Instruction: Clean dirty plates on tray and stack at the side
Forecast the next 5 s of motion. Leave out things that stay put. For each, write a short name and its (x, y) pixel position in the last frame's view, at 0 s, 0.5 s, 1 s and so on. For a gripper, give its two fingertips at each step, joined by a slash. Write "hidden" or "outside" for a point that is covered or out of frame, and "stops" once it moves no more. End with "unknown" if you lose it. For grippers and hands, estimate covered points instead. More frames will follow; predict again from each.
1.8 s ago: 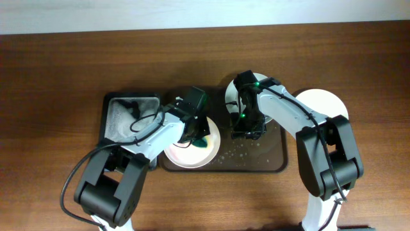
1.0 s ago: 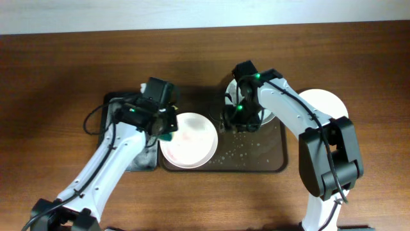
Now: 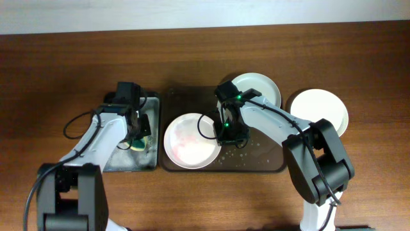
pale pink plate: (193, 141) (208, 128) (225, 111) (225, 108) (242, 101) (284, 87) (310, 97) (322, 109) (318, 113) stops
robot's left gripper: (136, 134)/(137, 134) (145, 134)/(146, 134) (135, 128)/(156, 126) (145, 123)/(145, 123) (131, 129)/(156, 126) (142, 134)/(146, 134) (133, 135)/(156, 133) stops
robot's right gripper: (219, 144)/(225, 144) (229, 133)/(230, 133) (252, 102)/(252, 102) (250, 97)/(250, 97) (259, 94)/(259, 94) (309, 92)/(309, 92) (348, 110)/(348, 110) (339, 112)/(352, 122) (293, 105)/(306, 111) (270, 117)/(283, 121) (269, 111)/(279, 116)

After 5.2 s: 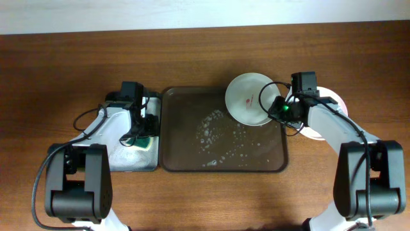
green and yellow sponge: (142, 138) (142, 138) (141, 136) (141, 132) (141, 128) (138, 116) (132, 91) (128, 82) (130, 90) (143, 122) (166, 117)
pale green plate: (253, 99) (242, 111) (232, 121) (226, 126) (219, 131) (215, 133) stops
robot's left gripper: (133, 135)/(156, 133) (133, 135)/(156, 133) (133, 135)/(155, 133) (144, 134)/(145, 133) (144, 135)/(144, 134) (139, 114)/(139, 114) (129, 95)/(130, 95) (125, 89)/(125, 89) (125, 91)/(125, 91) (140, 129)/(140, 129) (172, 113)/(172, 113)
robot's right gripper: (269, 112)/(278, 117) (265, 118)/(266, 119) (247, 132)/(247, 132) (240, 135)/(240, 135) stops

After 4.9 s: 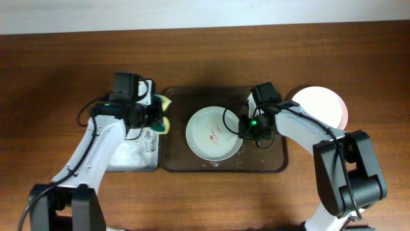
green and yellow sponge: (161, 115) (188, 124) (216, 133) (221, 134) (222, 134) (213, 136) (203, 139) (200, 138) (197, 137) (165, 125) (144, 130)
pale green plate: (215, 133) (215, 133) (215, 133) (215, 133) (215, 133) (215, 133) (215, 133) (215, 133) (215, 133) (227, 126) (248, 109)
robot's left gripper: (163, 115)/(163, 115) (214, 123)/(214, 123) (226, 134)/(226, 134) (202, 133)/(202, 133) (213, 133)/(213, 133) (214, 127)/(214, 127) (217, 140)/(217, 140) (214, 128)/(215, 128) (196, 132)/(197, 132) (151, 123)/(152, 123) (140, 126)/(140, 126)
robot's right gripper: (240, 135)/(241, 135) (240, 135)/(241, 135) (240, 135)/(241, 135) (240, 135)/(241, 135) (240, 135)/(241, 135) (241, 135)/(241, 135) (241, 135)/(241, 135) (241, 135)/(241, 135) (241, 135)/(241, 135) (256, 115)/(257, 115) (276, 98)/(276, 98)

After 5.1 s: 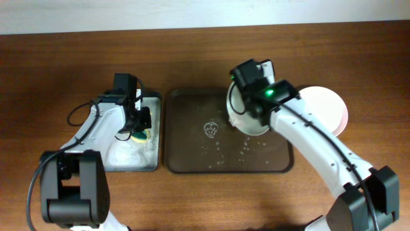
pale green plate: (250, 107) (264, 94) (298, 84) (328, 101) (318, 112) stops
robot's left gripper: (141, 126)/(141, 126) (129, 128)/(154, 125) (123, 127)/(153, 123) (123, 128)/(153, 123) (124, 128)/(153, 123) (120, 156)/(150, 146) (113, 157)/(144, 149) (107, 162)/(141, 156) stops
robot's right gripper: (276, 96)/(276, 96) (277, 89)/(277, 89) (337, 90)/(337, 90) (353, 117)/(353, 117) (298, 104)/(317, 116) (260, 131)/(288, 133) (276, 138)/(308, 136) (282, 138)/(316, 135) (281, 141)/(316, 136) (296, 141)/(331, 139) (288, 139)/(321, 136)

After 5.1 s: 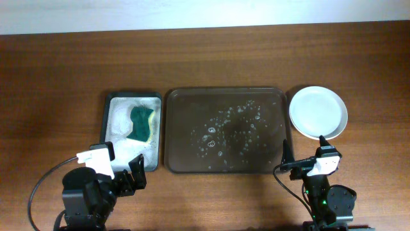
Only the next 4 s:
robot's left gripper: (107, 162)/(141, 157) (108, 162)/(141, 157) (107, 162)/(141, 157) (106, 153)/(140, 150) (108, 146)/(142, 147) stops

